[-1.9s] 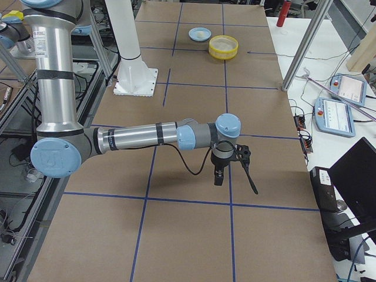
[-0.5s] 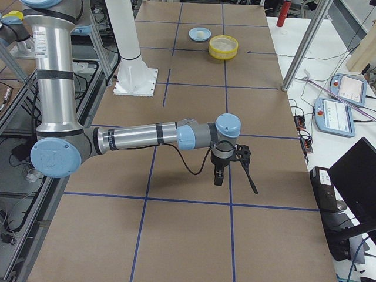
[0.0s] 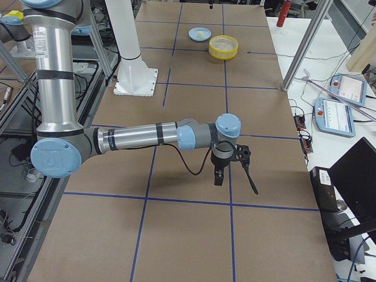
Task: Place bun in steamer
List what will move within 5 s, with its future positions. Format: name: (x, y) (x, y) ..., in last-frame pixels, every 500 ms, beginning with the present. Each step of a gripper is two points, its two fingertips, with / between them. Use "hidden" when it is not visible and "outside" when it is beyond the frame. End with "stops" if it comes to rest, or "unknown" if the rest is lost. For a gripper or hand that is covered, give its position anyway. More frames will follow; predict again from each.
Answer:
white bun: (200, 34) (200, 34) (200, 34) (200, 34) (200, 34) (200, 34) (200, 34) (200, 34) (200, 34) (202, 30) (207, 24)
robot's left gripper: (212, 7)/(210, 12) (204, 18)/(203, 23) (198, 30)/(197, 35) (198, 33)/(197, 38) (198, 34)/(197, 39) (200, 35)/(197, 40) (201, 35)/(198, 41) (202, 35)/(199, 40) (201, 36)/(199, 40) (199, 37)/(198, 39) (203, 32)/(203, 33)

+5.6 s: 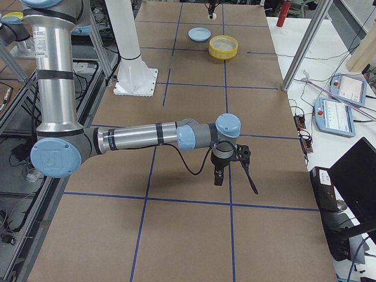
white bun: (212, 16) (218, 20) (224, 25) (226, 30) (224, 36) (223, 43) (223, 45) stops
robot's left gripper: (214, 17)/(213, 19) (223, 11)/(223, 13) (225, 22)/(225, 24) (223, 38)/(223, 39) (222, 45)/(222, 46) (222, 47)/(222, 48) (222, 45)/(222, 49) (224, 42)/(223, 48) (225, 26)/(224, 31) (227, 3)/(225, 8) outside/(217, 3)

